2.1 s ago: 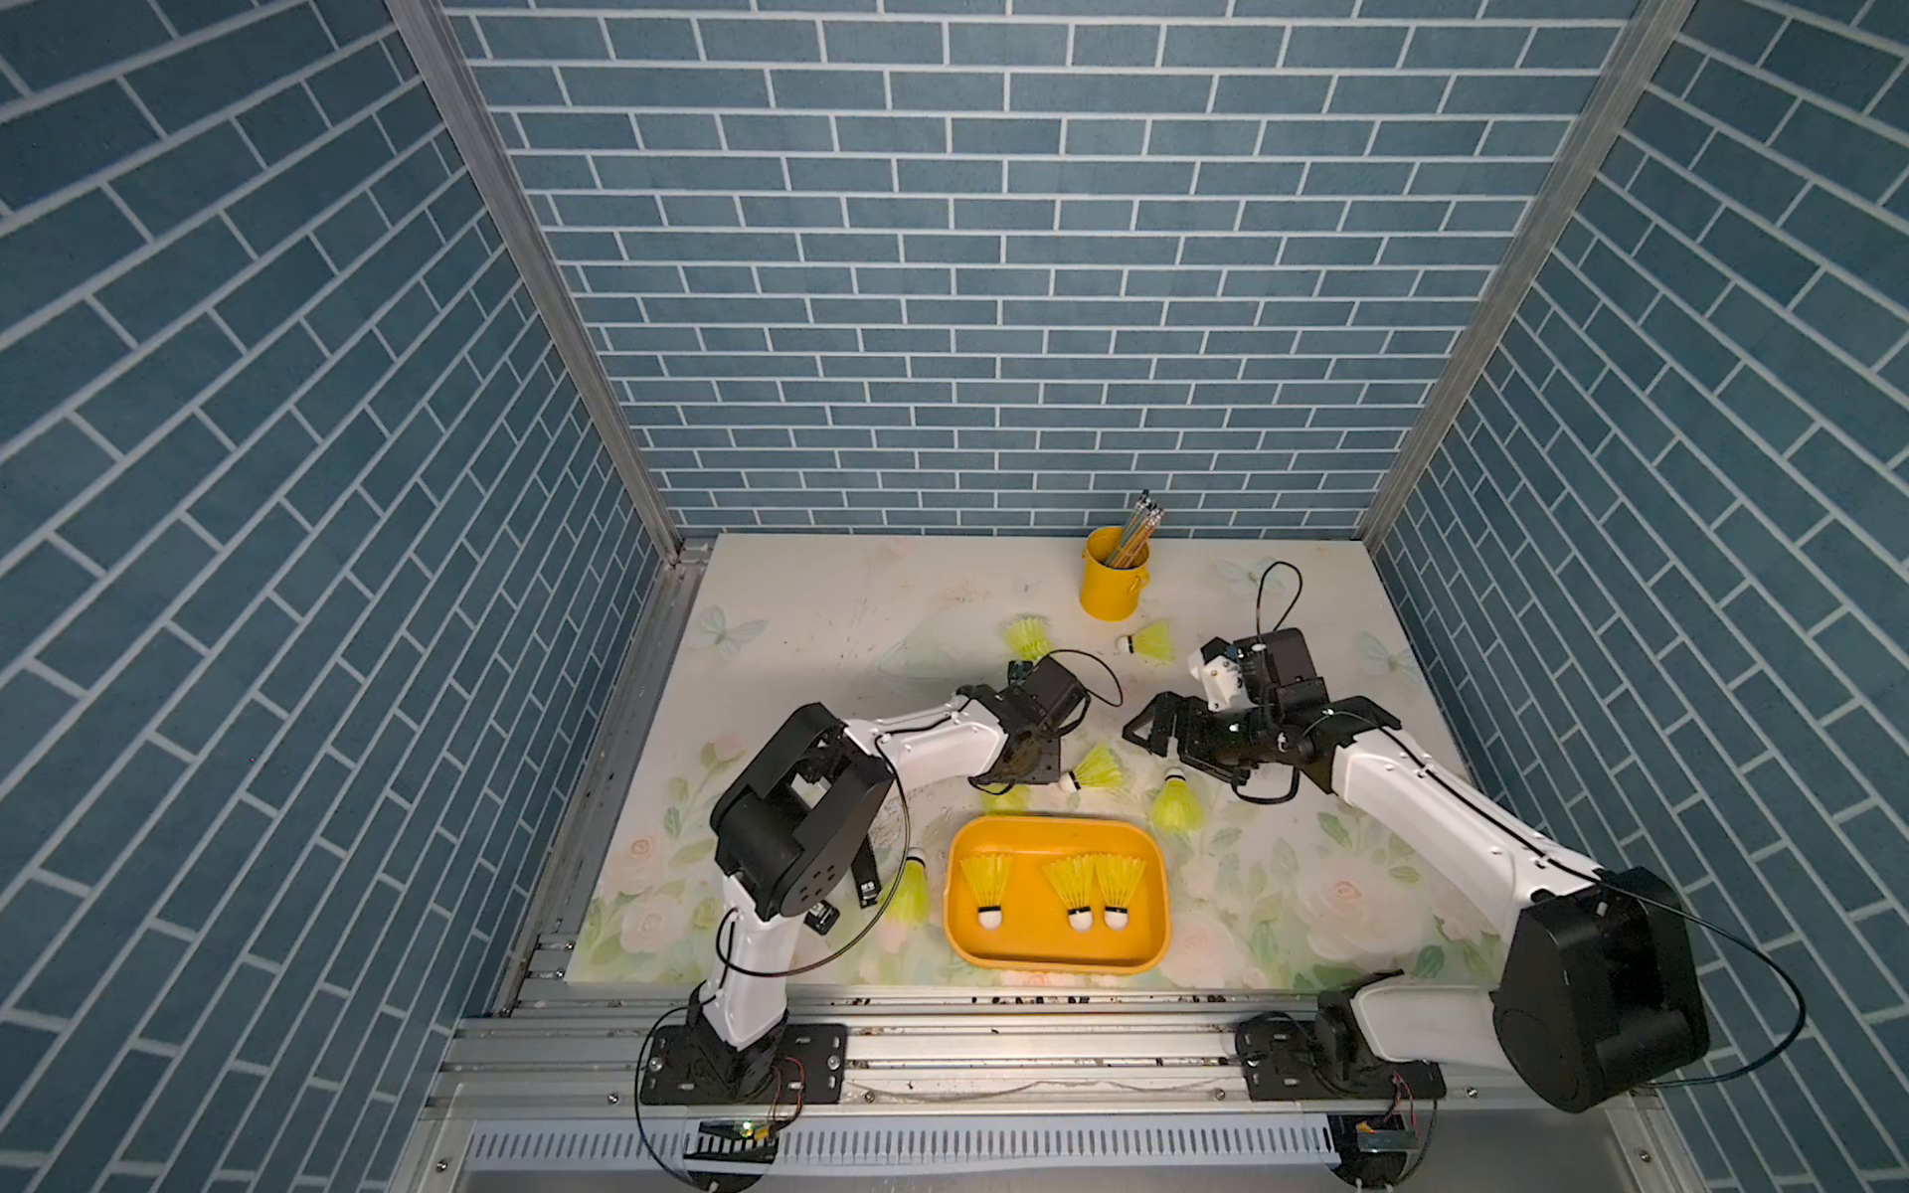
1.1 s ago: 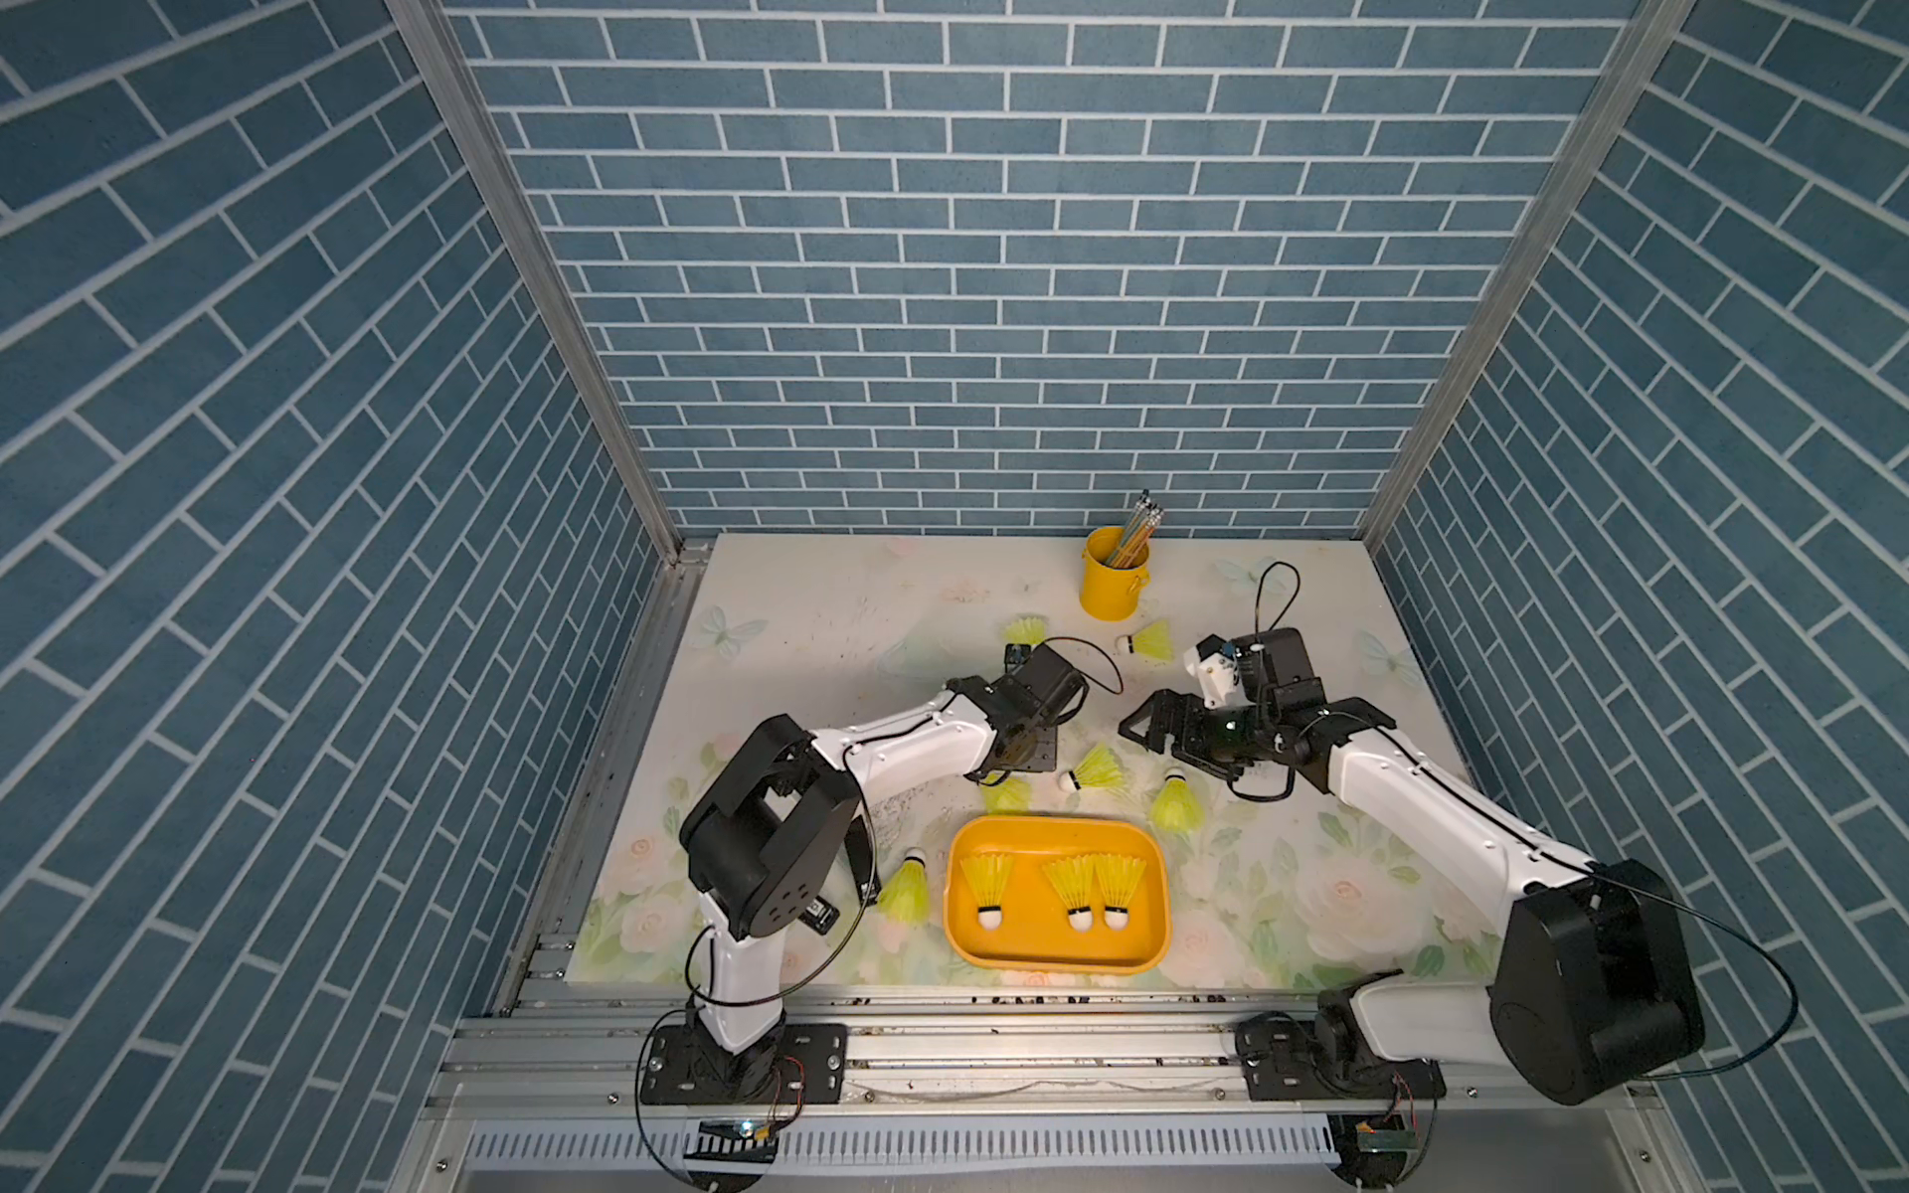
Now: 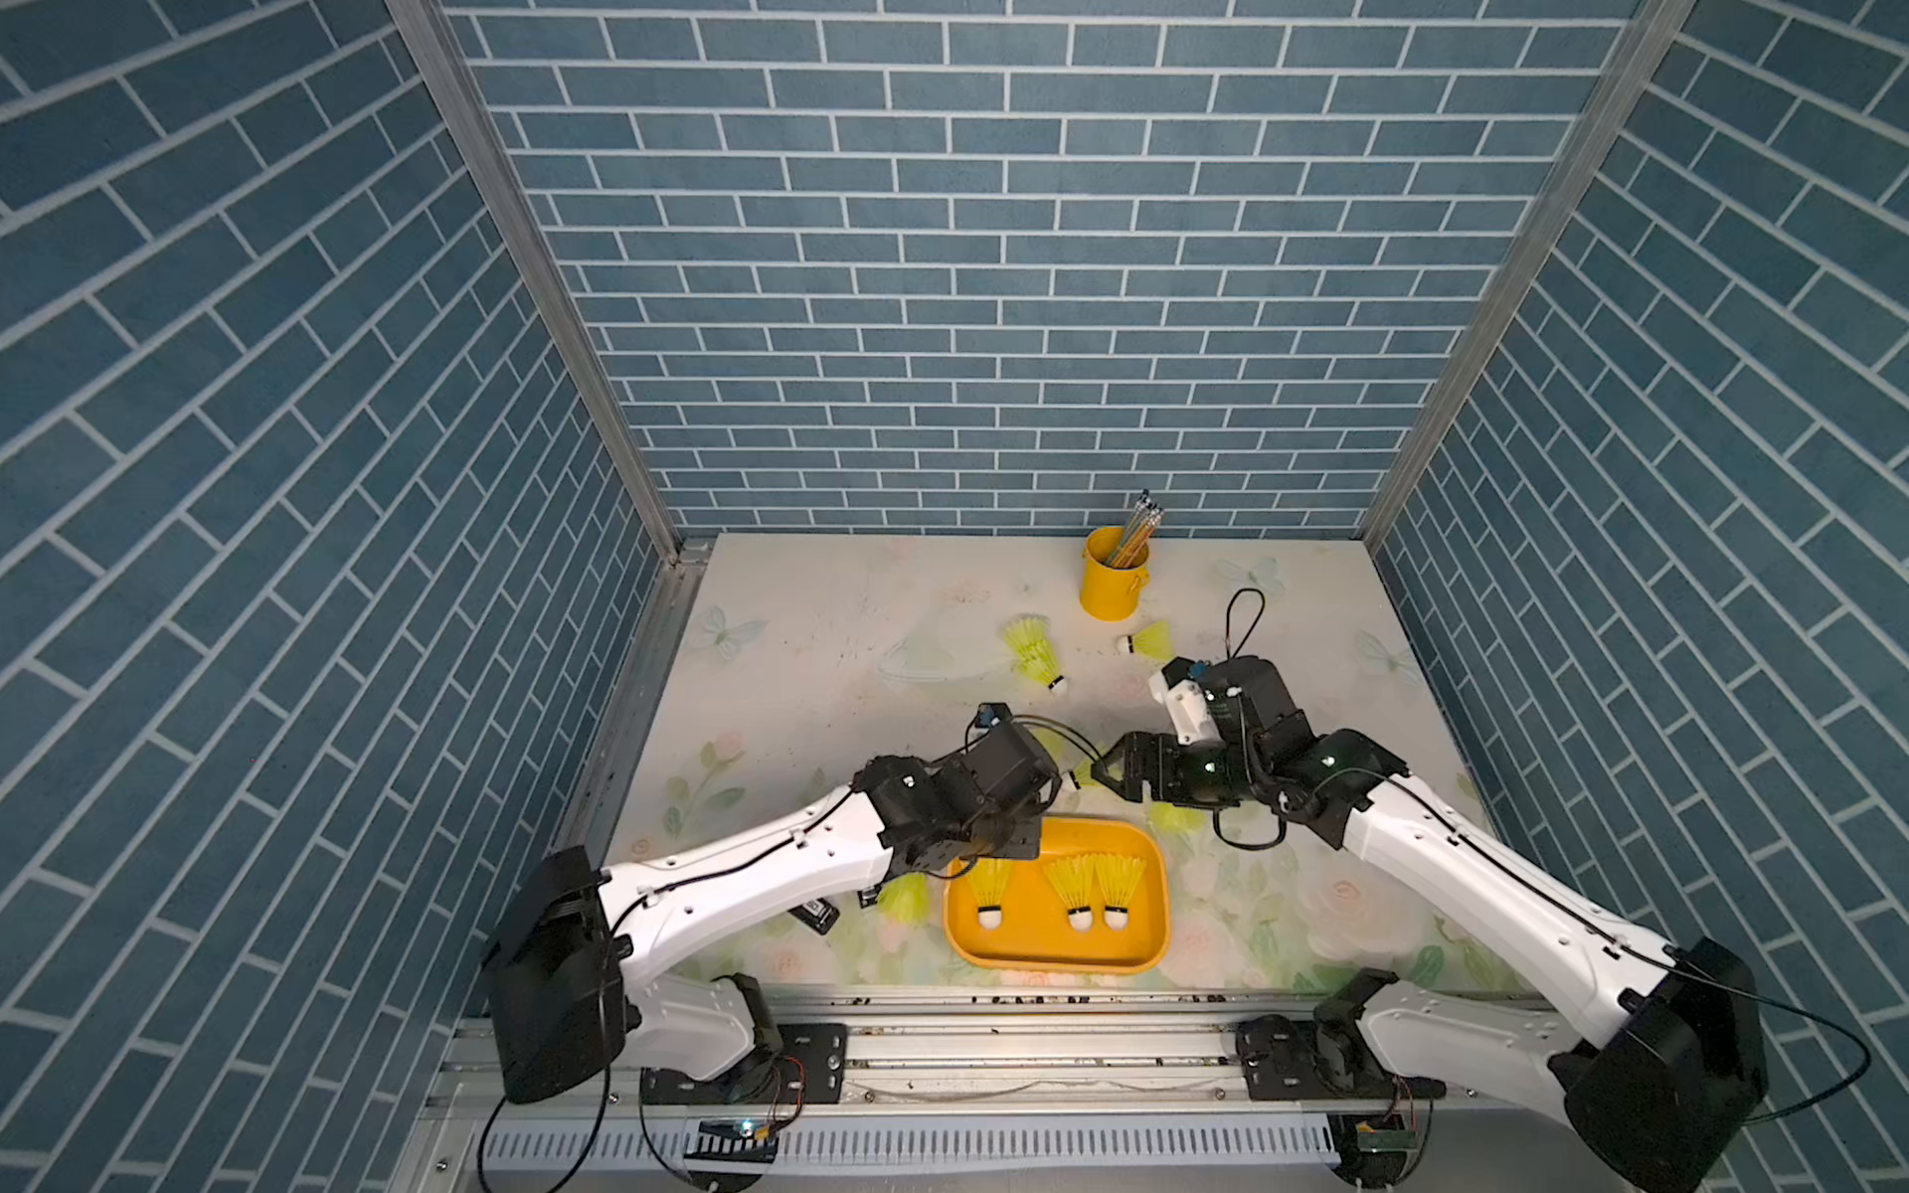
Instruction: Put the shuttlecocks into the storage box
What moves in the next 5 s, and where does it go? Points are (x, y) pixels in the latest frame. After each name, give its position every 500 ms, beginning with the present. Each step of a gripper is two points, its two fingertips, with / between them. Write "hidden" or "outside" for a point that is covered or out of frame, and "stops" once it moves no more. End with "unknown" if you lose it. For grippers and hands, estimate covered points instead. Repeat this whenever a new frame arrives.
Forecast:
robot's left gripper: (1008, 823)/(1031, 824) (1020, 899)/(1044, 901) (1019, 905)/(1043, 905) (1016, 915)/(1039, 916) (1013, 921)/(1041, 922) (1010, 921)/(1045, 922) (1004, 921)/(1042, 923) (1005, 901)/(1061, 904) (985, 830)/(1068, 831) (948, 744)/(1023, 753) (921, 730)/(987, 736)
robot's right gripper: (1093, 772)/(1147, 779) (1087, 814)/(1142, 820) (1102, 851)/(1155, 856) (1105, 859)/(1158, 866) (1101, 864)/(1153, 871) (1098, 868)/(1150, 876) (1098, 867)/(1149, 875) (1096, 835)/(1146, 843) (1086, 791)/(1132, 806) (1069, 757)/(1114, 785) (1063, 761)/(1095, 792)

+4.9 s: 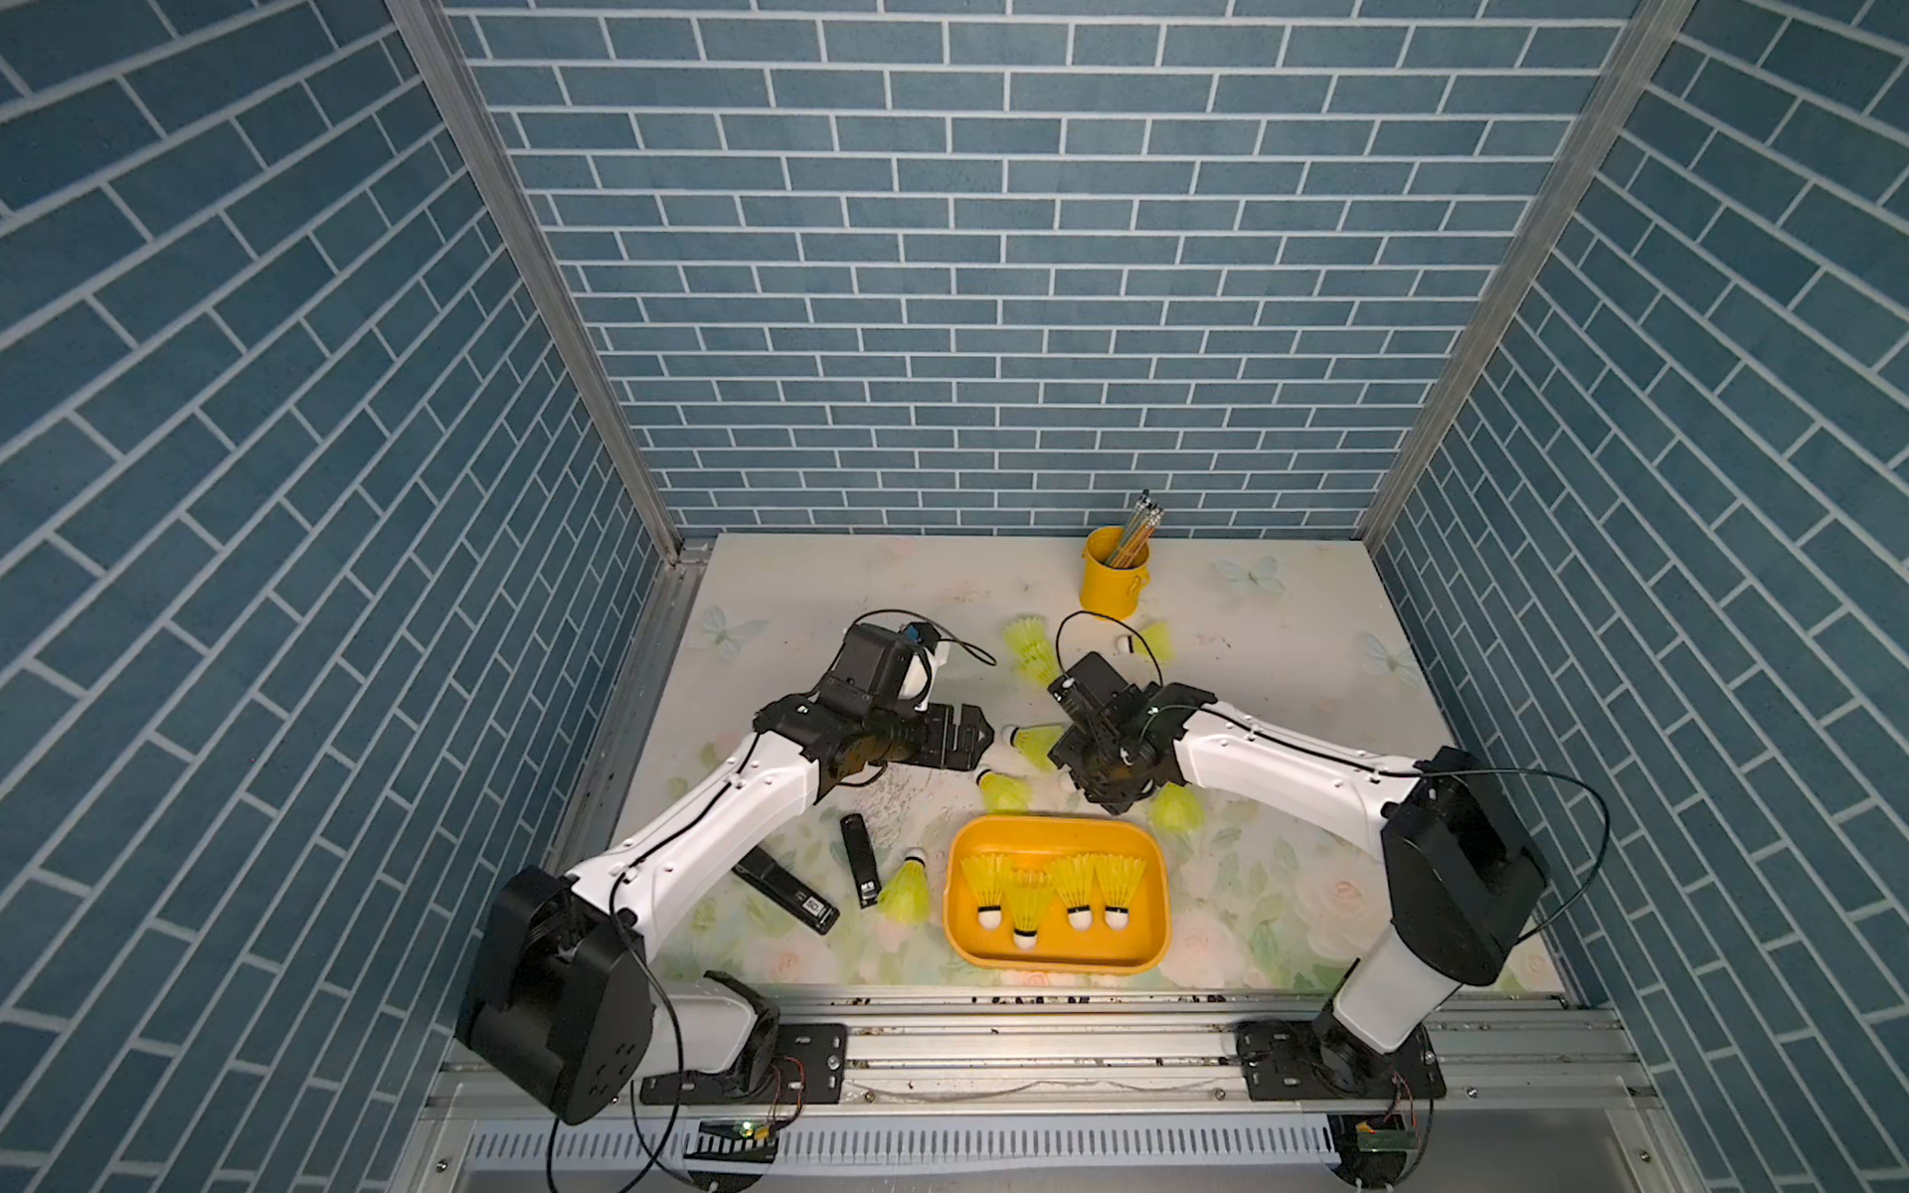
yellow shuttlecock: hidden hidden hidden hidden hidden hidden hidden (1092, 766) (1092, 825) (1099, 880) (1102, 905)
robot's left gripper: (926, 729)/(992, 737) (919, 746)/(984, 754) (920, 750)/(983, 758) (920, 750)/(983, 758) (920, 752)/(982, 760) (925, 754)/(986, 761) (936, 753)/(997, 761) (965, 810)/(1028, 827) (981, 856)/(1046, 879) (994, 877)/(1061, 903) (998, 891)/(1066, 919)
robot's right gripper: (1062, 757)/(1096, 789) (1061, 770)/(1087, 799) (1055, 765)/(1076, 791) (1058, 765)/(1071, 781) (1064, 758)/(1077, 774) (1067, 745)/(1080, 760) (1075, 732)/(1093, 741) (1063, 785)/(1083, 787) (1077, 894)/(1097, 891) (1091, 937)/(1112, 936) (1094, 945)/(1114, 944)

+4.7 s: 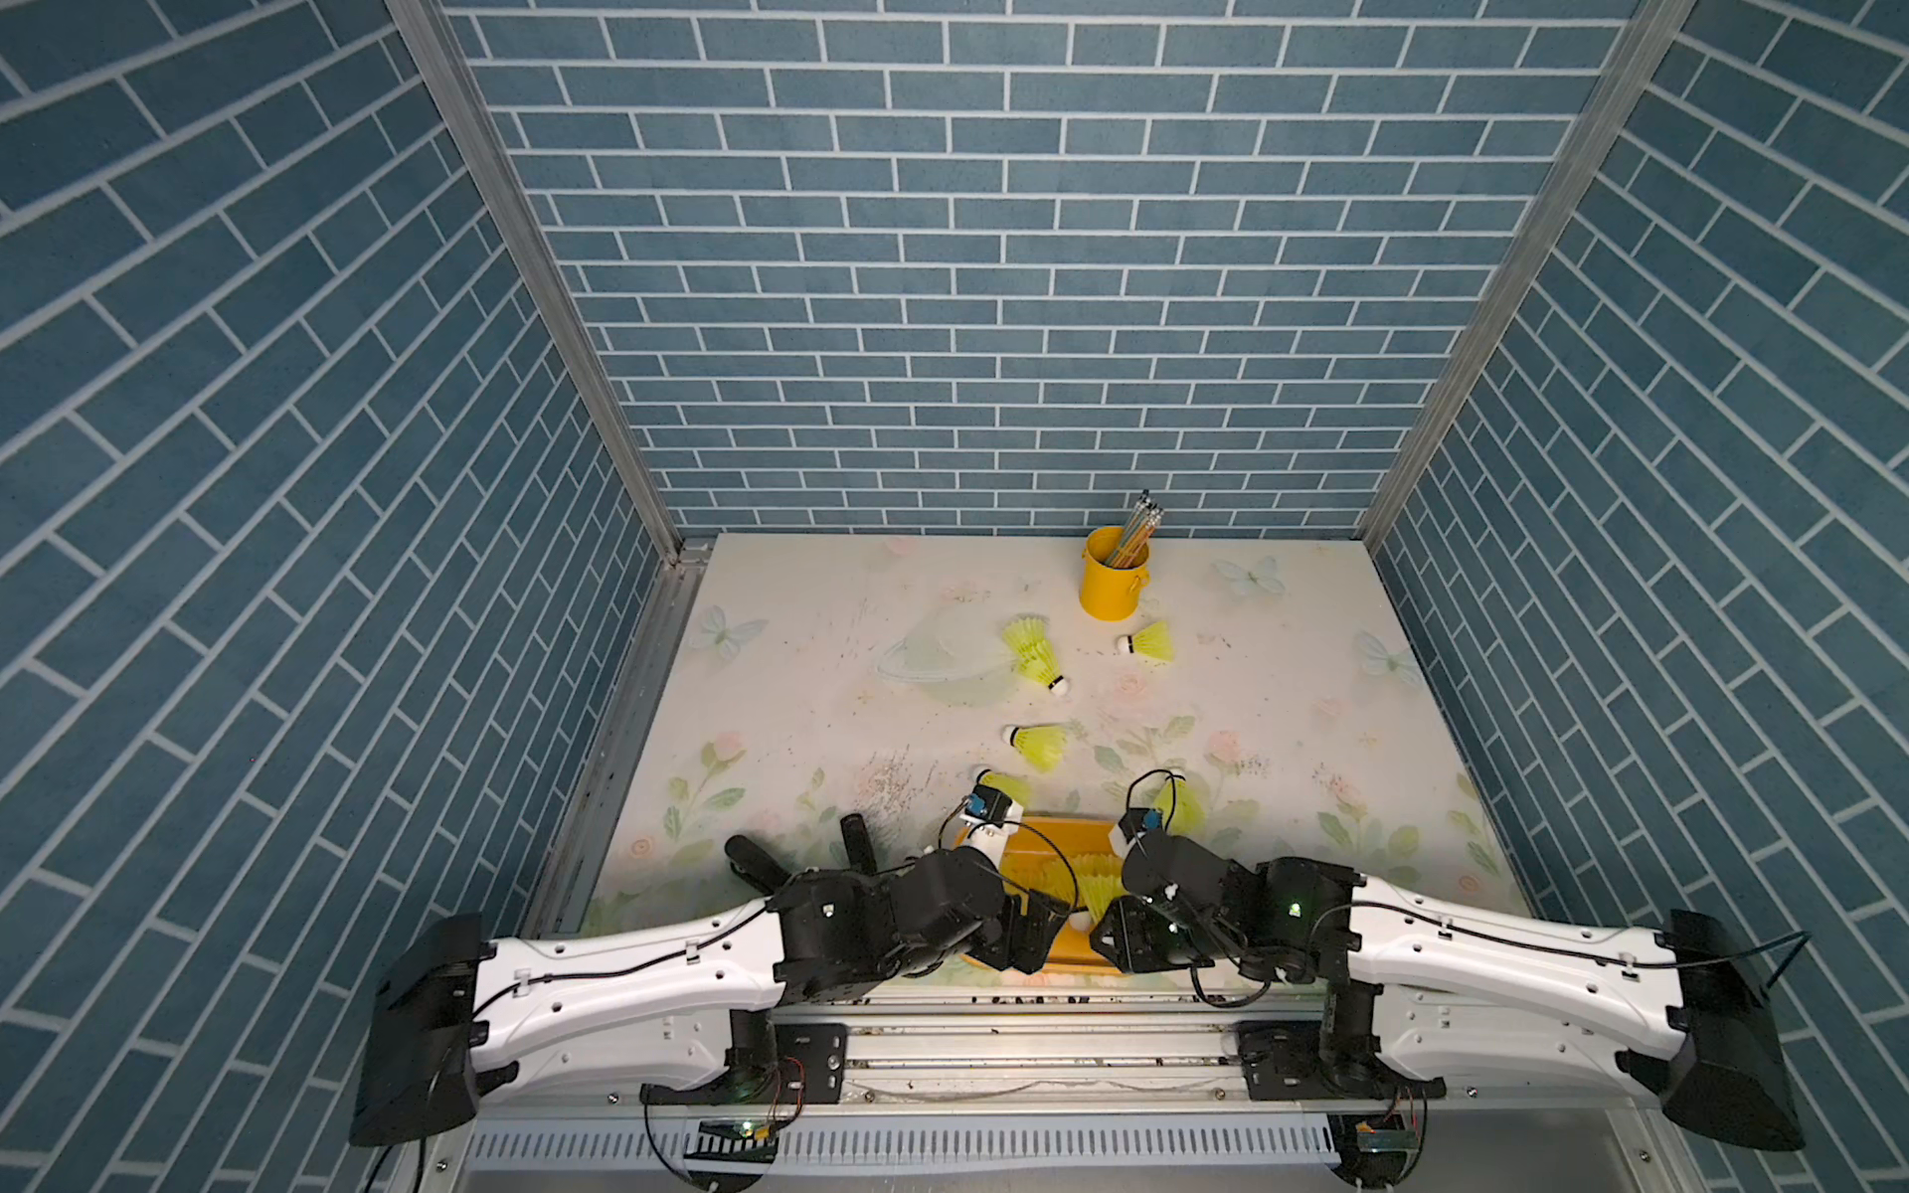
robot's left gripper: (999, 884)/(1067, 912) (999, 893)/(1067, 921) (999, 902)/(1067, 930) (1000, 908)/(1067, 938) (1002, 906)/(1069, 937) (1003, 902)/(1071, 933) (1000, 849)/(1073, 866) (946, 755)/(1013, 739) (925, 714)/(983, 731) (953, 702)/(983, 741) (979, 702)/(993, 745)
robot's right gripper: (1093, 942)/(1113, 940) (1093, 948)/(1114, 946) (1098, 947)/(1119, 947) (1100, 943)/(1121, 944) (1096, 944)/(1124, 945) (1091, 937)/(1130, 938) (1068, 877)/(1133, 877) (1093, 743)/(1167, 744) (1102, 723)/(1165, 718) (1090, 730)/(1145, 728) (1102, 727)/(1145, 747)

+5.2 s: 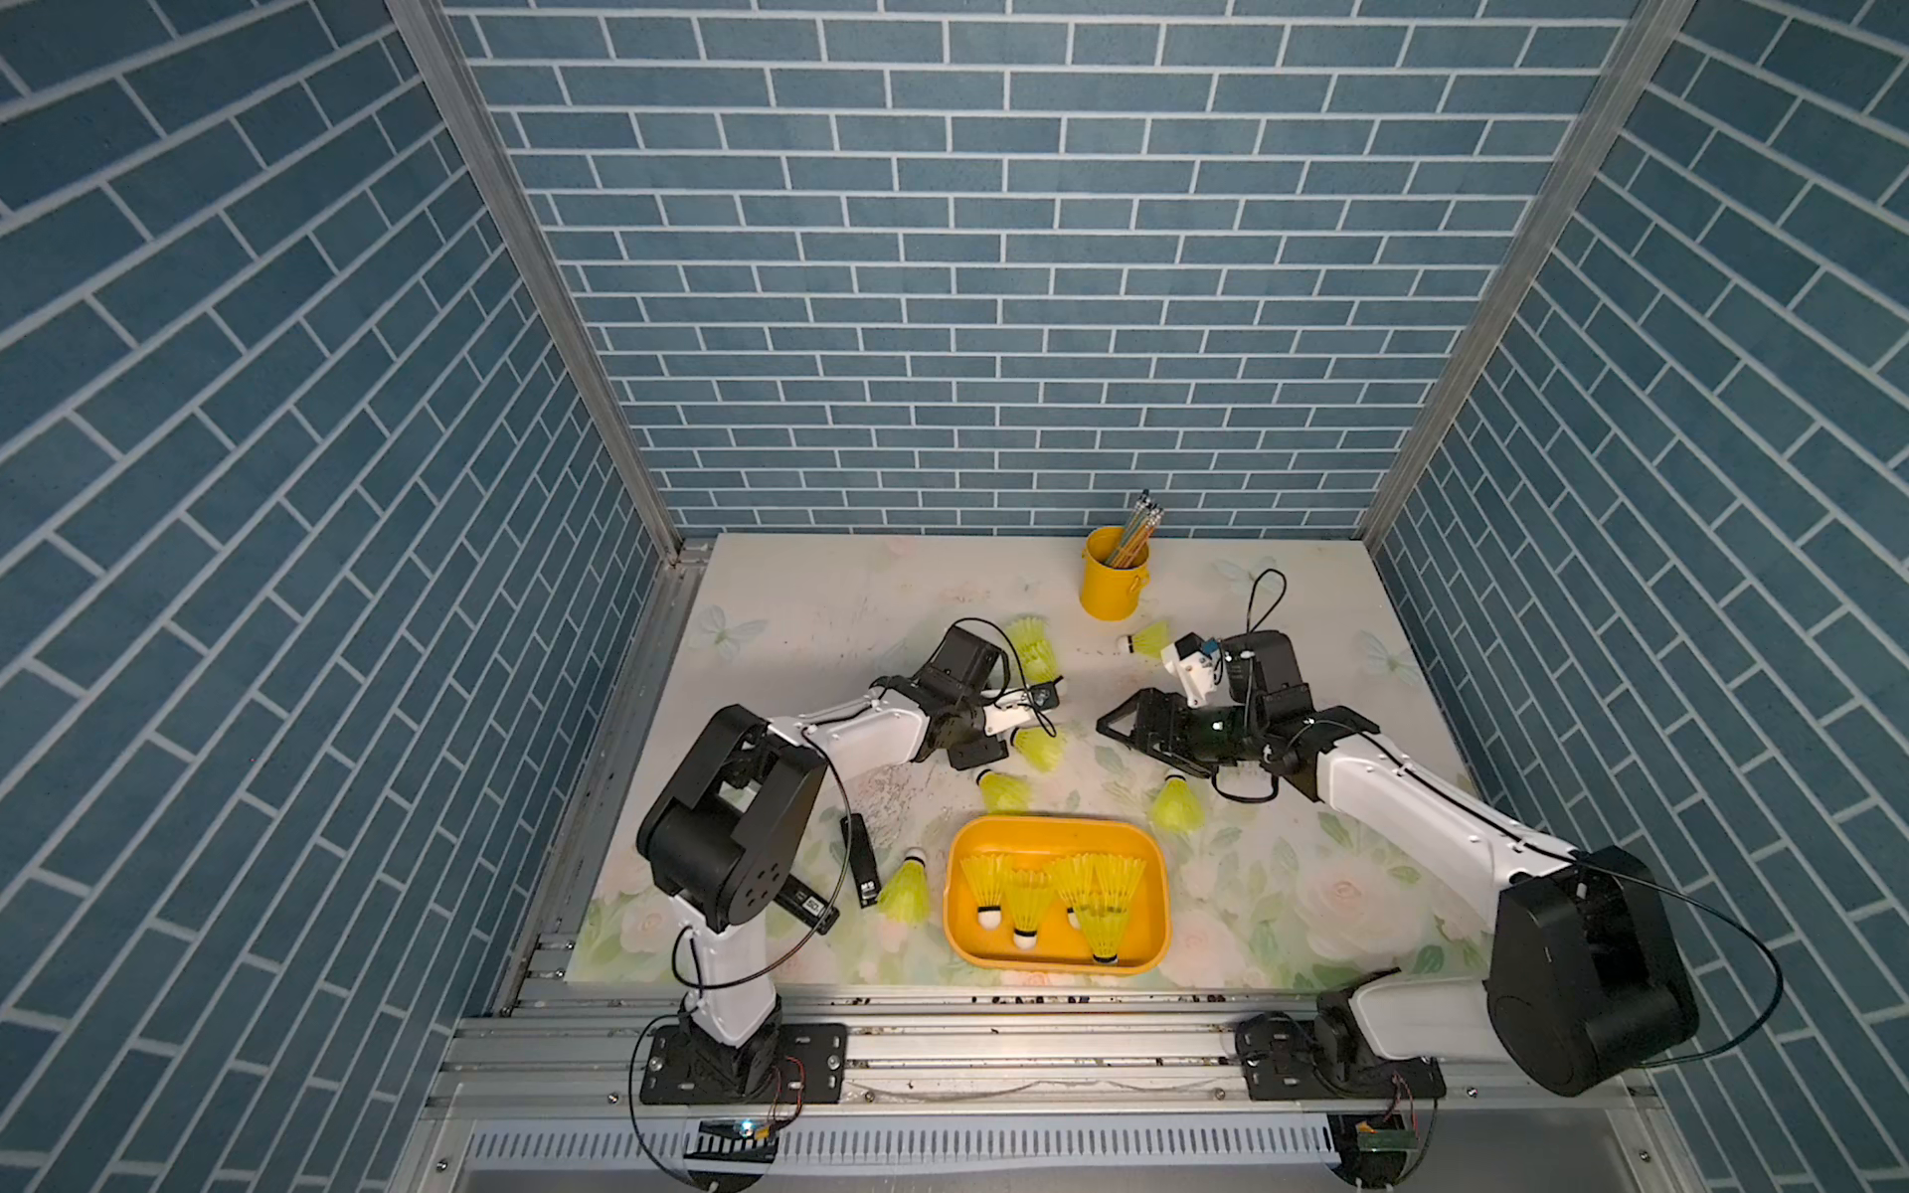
yellow shuttlecock: (1038, 746) (1038, 746) (1040, 739) (1043, 730) (1034, 730) (1011, 677) (969, 764) (976, 845) (989, 882) (988, 891) (987, 902)
robot's left gripper: (986, 702)/(998, 746) (1006, 718)/(1013, 759) (1017, 725)/(1022, 750) (1024, 722)/(1029, 744) (1019, 729)/(1023, 747) (994, 669)/(1009, 685) (955, 780)/(975, 786) (975, 871)/(996, 873) (983, 909)/(1006, 910) (973, 922)/(996, 921) (973, 925)/(1000, 925)
robot's right gripper: (1100, 725)/(1141, 745) (1100, 730)/(1139, 752) (1100, 740)/(1137, 763) (1099, 738)/(1135, 761) (1100, 738)/(1137, 761) (1088, 746)/(1134, 759) (1062, 794)/(1110, 787) (1053, 886)/(1098, 863) (1052, 894)/(1099, 872) stops

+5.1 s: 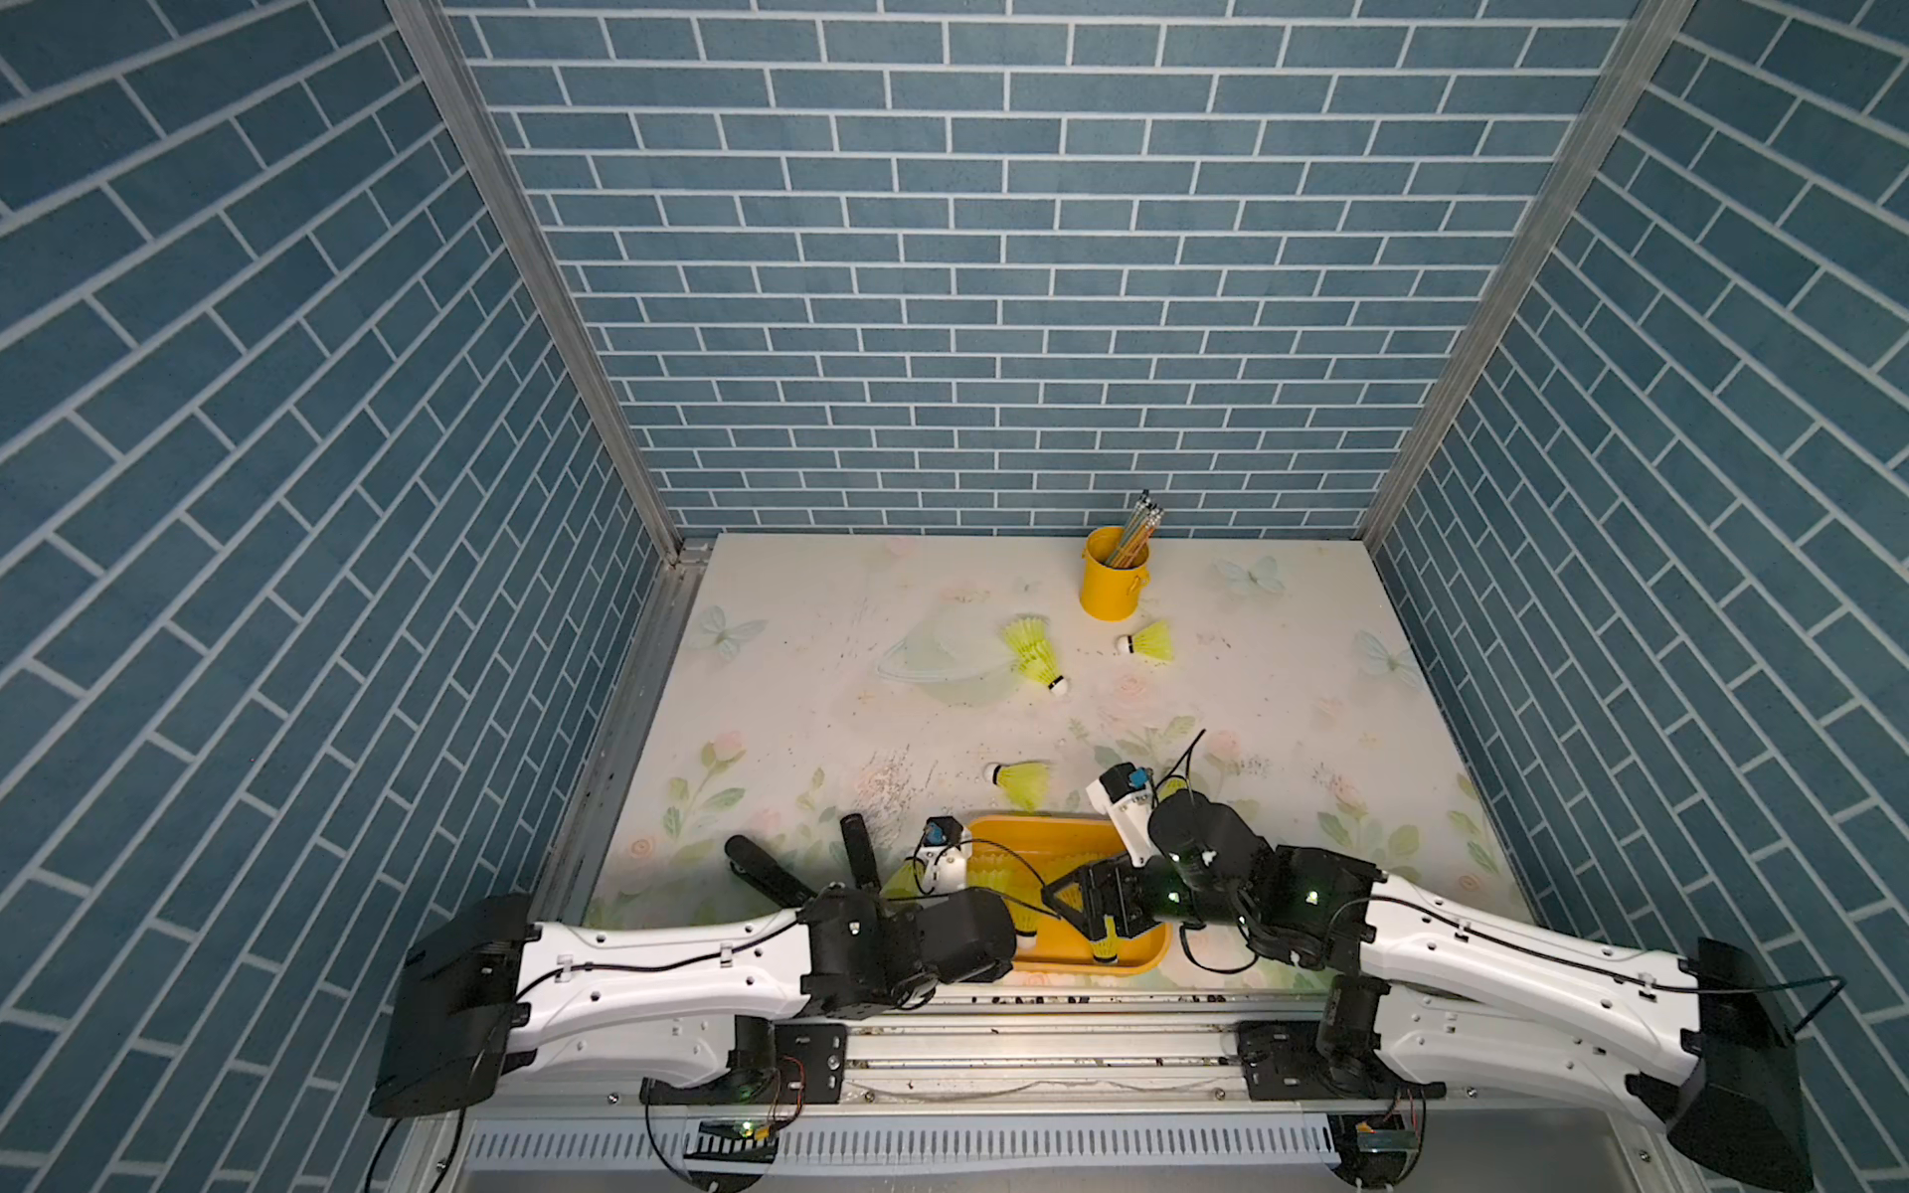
robot's left gripper: (972, 926)/(1000, 926) (969, 927)/(1007, 927) (965, 876)/(1019, 876) (885, 716)/(949, 718) (863, 726)/(912, 735) (858, 727)/(917, 736) (858, 725)/(918, 734) (857, 731)/(916, 739) (843, 745)/(904, 743) stops
robot's right gripper: (1043, 896)/(1092, 877) (1040, 898)/(1089, 879) (1049, 814)/(1103, 810) (1026, 739)/(1078, 763) (985, 732)/(1020, 775) (979, 742)/(1003, 787) (995, 740)/(1014, 779) (982, 740)/(1009, 772) (975, 750)/(1001, 772) (974, 759)/(989, 771) (1000, 743)/(1017, 753)

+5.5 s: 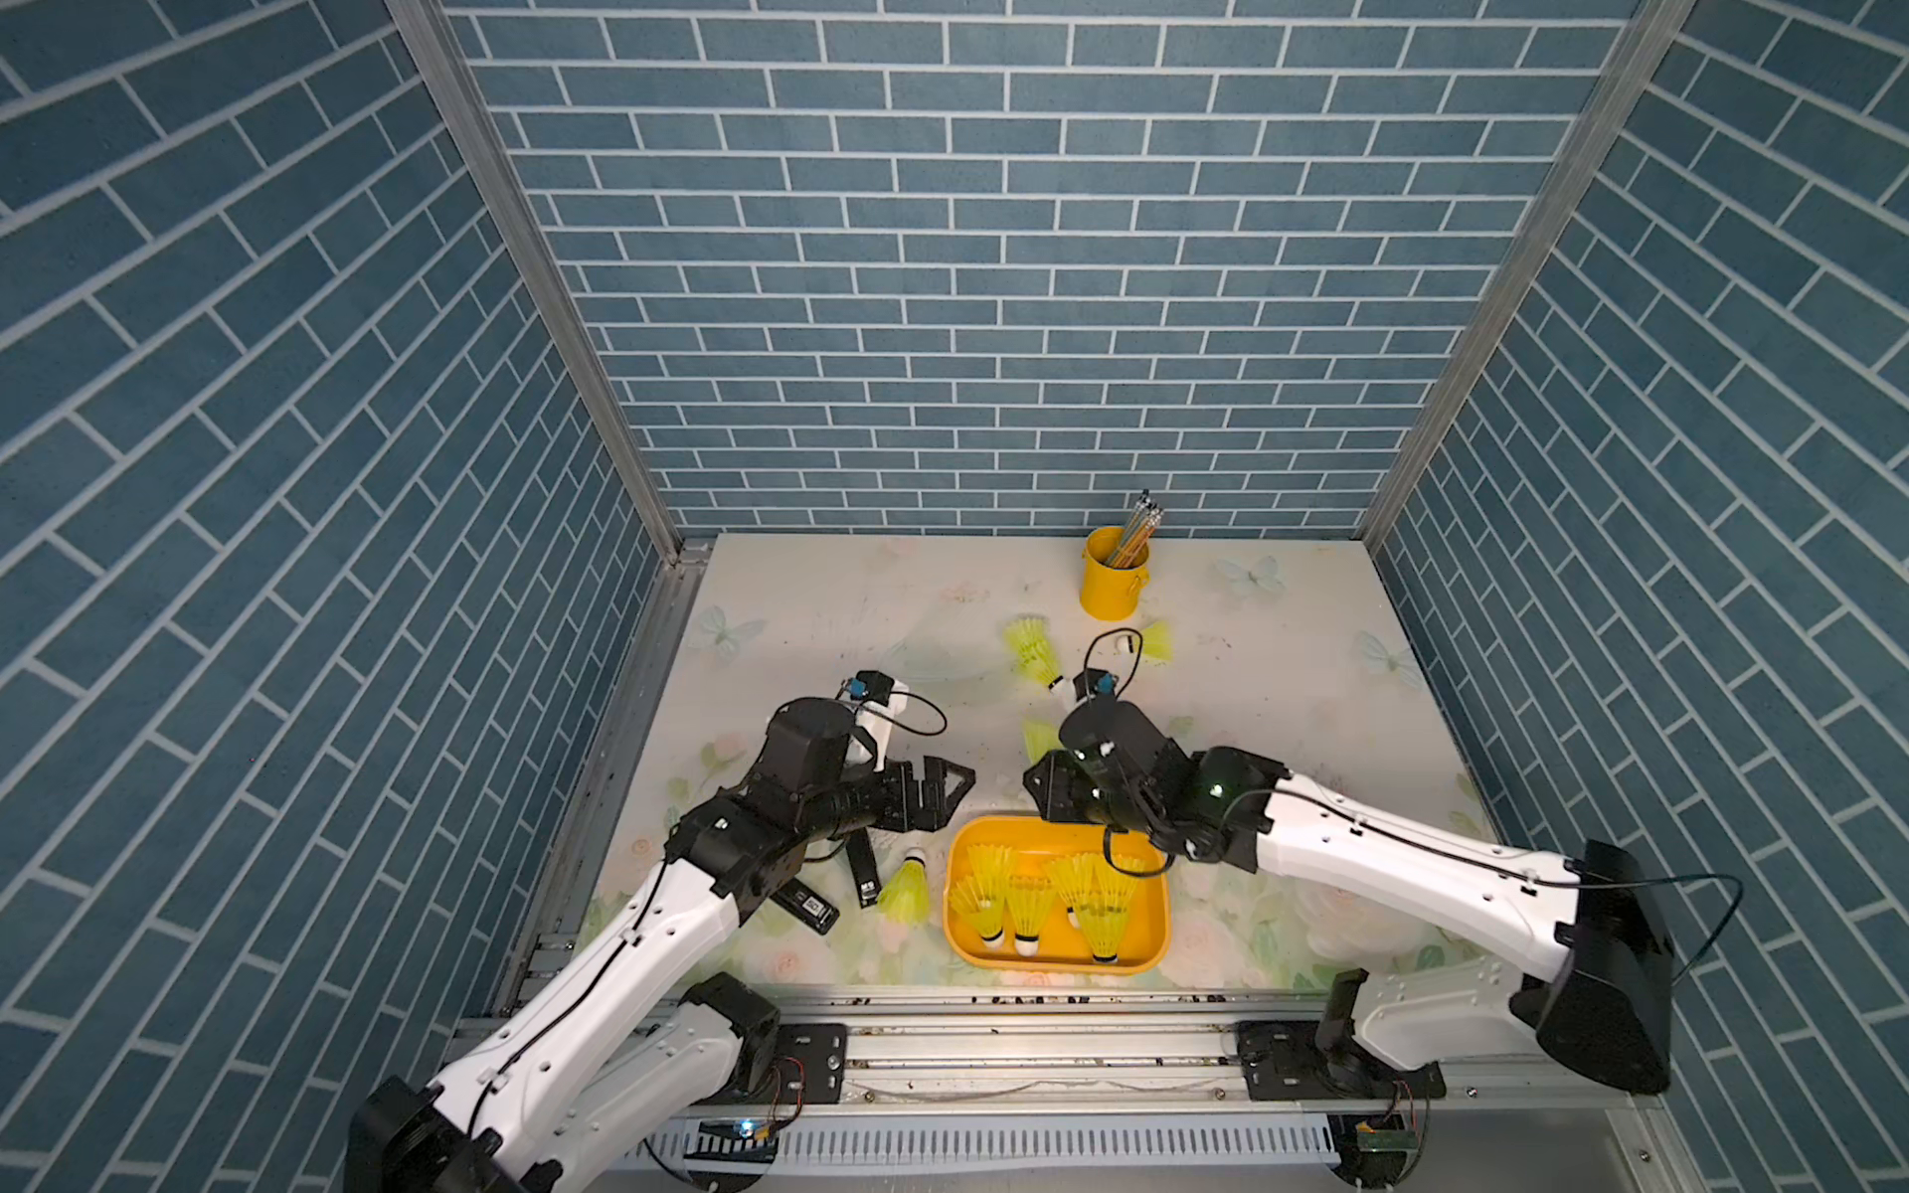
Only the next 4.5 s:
yellow shuttlecock: (1044, 749) (1049, 811) (1060, 880) (1063, 901) (1065, 908) stops
robot's left gripper: (910, 770)/(973, 777) (941, 844)/(1006, 859) (959, 891)/(1025, 916) (965, 907)/(1033, 933) (967, 919)/(1035, 945) (974, 921)/(1042, 946) (975, 921)/(1043, 947) (974, 921)/(1043, 946) (973, 910)/(1046, 935) (940, 797)/(1011, 788)
robot's right gripper: (1028, 775)/(1048, 777) (1035, 847)/(1054, 844) (1049, 923)/(1068, 917) (1060, 956)/(1079, 951) (1059, 955)/(1079, 951) (1061, 948)/(1081, 944) (1058, 949)/(1085, 944) (1059, 948)/(1086, 944) (1057, 926)/(1094, 921) (1085, 772)/(1128, 773)

